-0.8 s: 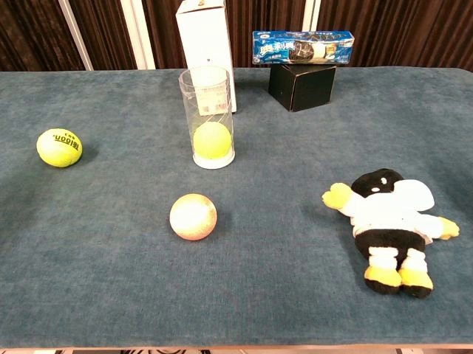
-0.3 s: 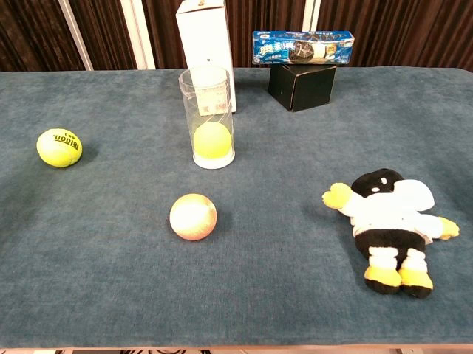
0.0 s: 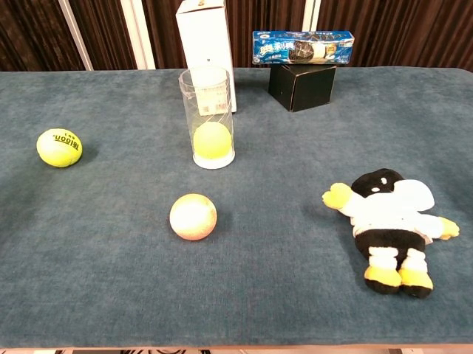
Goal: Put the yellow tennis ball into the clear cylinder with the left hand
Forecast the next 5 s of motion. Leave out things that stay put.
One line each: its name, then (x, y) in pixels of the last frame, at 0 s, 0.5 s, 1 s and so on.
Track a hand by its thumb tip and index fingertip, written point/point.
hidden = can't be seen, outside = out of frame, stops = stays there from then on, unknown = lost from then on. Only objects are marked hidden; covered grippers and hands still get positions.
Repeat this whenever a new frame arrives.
yellow tennis ball with black lettering: (59, 148) (59, 148) (59, 148) (59, 148) (59, 148) (59, 148) (62, 145) (71, 77) (126, 41) (182, 27) (199, 67)
left robot hand: outside outside (0, 111)/(27, 57) (33, 145)/(72, 88) (44, 168)/(81, 119) (48, 164)/(74, 131) (52, 161)/(75, 129) (65, 99)/(83, 55) (120, 65)/(138, 18) (175, 51)/(193, 4) (184, 64)/(202, 15)

